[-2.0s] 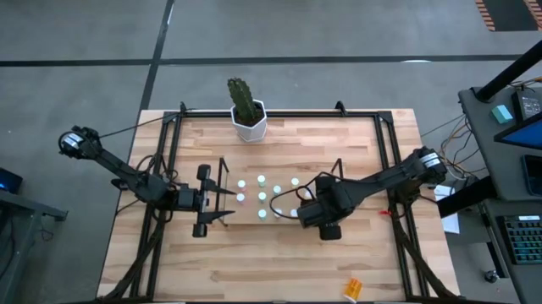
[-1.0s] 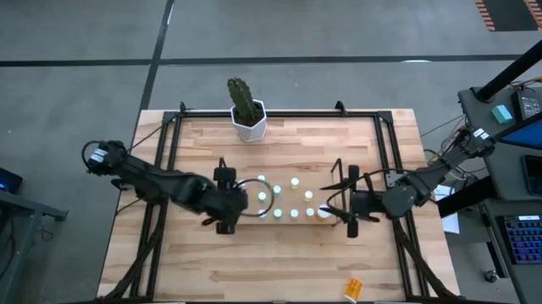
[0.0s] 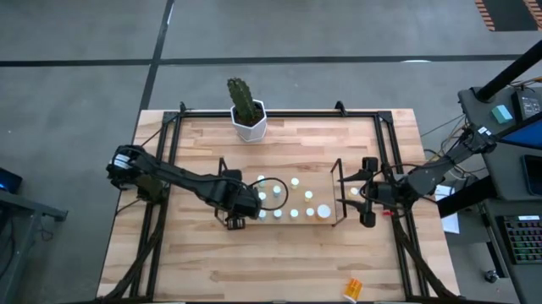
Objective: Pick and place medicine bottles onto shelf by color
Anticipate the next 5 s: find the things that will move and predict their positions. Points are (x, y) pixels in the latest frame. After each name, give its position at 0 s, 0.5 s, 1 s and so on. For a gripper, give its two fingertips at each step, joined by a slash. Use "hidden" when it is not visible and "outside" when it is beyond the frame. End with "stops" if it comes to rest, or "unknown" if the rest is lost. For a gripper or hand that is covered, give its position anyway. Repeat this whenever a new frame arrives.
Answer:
robot's left gripper: (241, 193)/(242, 205) (238, 191)/(239, 202) (240, 192)/(241, 203) (241, 198)/(241, 203) (241, 207)/(242, 212) (240, 207)/(240, 213) (239, 205)/(240, 215) (239, 212)/(239, 223) (240, 208)/(239, 220) (240, 211)/(239, 222) (241, 214)/(241, 223)
robot's right gripper: (337, 199)/(337, 182) (336, 199)/(337, 182) (336, 199)/(337, 182) (336, 199)/(337, 182) (336, 199)/(337, 182) (336, 199)/(337, 182) (336, 199)/(337, 182) (336, 199)/(337, 182) (331, 206)/(331, 189) (325, 215)/(324, 198) (325, 215)/(324, 198)

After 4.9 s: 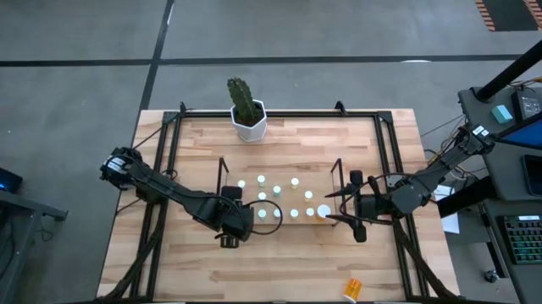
robot's left gripper: (242, 212)/(241, 222) (241, 215)/(241, 221) (243, 208)/(243, 214) (241, 209)/(241, 215) (241, 207)/(241, 216) (241, 205)/(241, 214) (263, 211)/(262, 222) (273, 223)/(270, 236) stops
robot's right gripper: (325, 215)/(324, 198) (326, 215)/(325, 198) (326, 215)/(325, 198) (326, 215)/(325, 198) (326, 215)/(325, 198) (326, 215)/(325, 198) (338, 255)/(332, 237) (352, 294)/(346, 276) (364, 298)/(358, 280) (362, 298)/(354, 283) (353, 292)/(347, 283)

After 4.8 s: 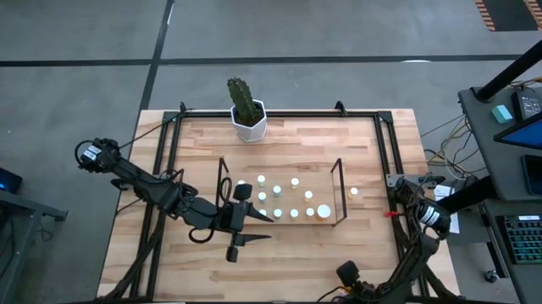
large orange bottle with white cap: (351, 291) (342, 281) (321, 259) (303, 236) (297, 220) (296, 218) (296, 217) (296, 215) (294, 211) (292, 207) (290, 203)
robot's left gripper: (274, 222)/(272, 235) (275, 225)/(273, 238) (275, 234)/(272, 246) (275, 231)/(272, 243) (282, 202)/(282, 223) (294, 210)/(291, 232) (295, 210)/(294, 223) (294, 208)/(293, 220) (288, 201)/(288, 212) stops
robot's right gripper: (356, 295)/(348, 282) (348, 289)/(343, 279) (321, 263)/(322, 251) (298, 238)/(299, 225) (294, 225)/(296, 212) (293, 223)/(296, 211) (293, 222)/(296, 210) (294, 223)/(298, 205) (304, 216)/(309, 197) (293, 215)/(298, 193) (294, 216)/(297, 195)

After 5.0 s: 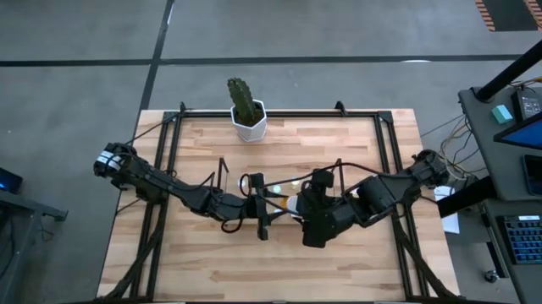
robot's left gripper: (288, 198)/(289, 209) (288, 197)/(289, 208) (288, 196)/(290, 207) (288, 195)/(290, 209) (280, 192)/(282, 210) (270, 187)/(272, 205) (254, 180)/(256, 199) (251, 177)/(253, 196) stops
robot's right gripper: (294, 216)/(297, 195) (294, 212)/(298, 192) (291, 209)/(295, 191) (293, 207)/(295, 194) (304, 199)/(305, 185) (311, 183)/(311, 171) (318, 182)/(316, 170) (318, 185)/(315, 175) (320, 189)/(318, 179) (320, 192)/(317, 182) (319, 195)/(316, 182)

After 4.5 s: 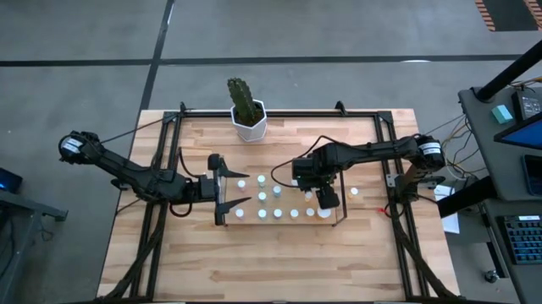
robot's left gripper: (250, 176)/(252, 196) (250, 176)/(252, 196) (250, 176)/(252, 196) (250, 176)/(252, 196) (250, 176)/(252, 196) (250, 176)/(252, 196) (250, 176)/(252, 196) (250, 176)/(251, 196) (252, 190)/(252, 210) stops
robot's right gripper: (320, 192)/(317, 182) (319, 195)/(316, 182) (319, 193)/(317, 181) (307, 180)/(307, 178) (308, 181)/(308, 181) (312, 183)/(312, 183) (314, 185)/(314, 185) (312, 182)/(312, 182) (331, 204)/(331, 204) (350, 207)/(350, 207) (361, 196)/(361, 196)

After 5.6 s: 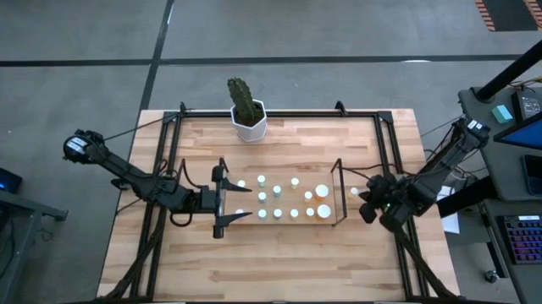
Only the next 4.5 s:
small orange bottle with white cap: (353, 193) (353, 193) (353, 193) (353, 193) (353, 193) (356, 192) (359, 179) (345, 174) (326, 172) (310, 172)
robot's right gripper: (361, 196)/(361, 196) (355, 193)/(357, 192) (351, 193)/(361, 190) (350, 193)/(359, 190) (350, 193)/(359, 190) (352, 193)/(357, 191) (358, 179)/(363, 176) (350, 160)/(355, 156) (326, 163)/(329, 158) (306, 176)/(306, 170)

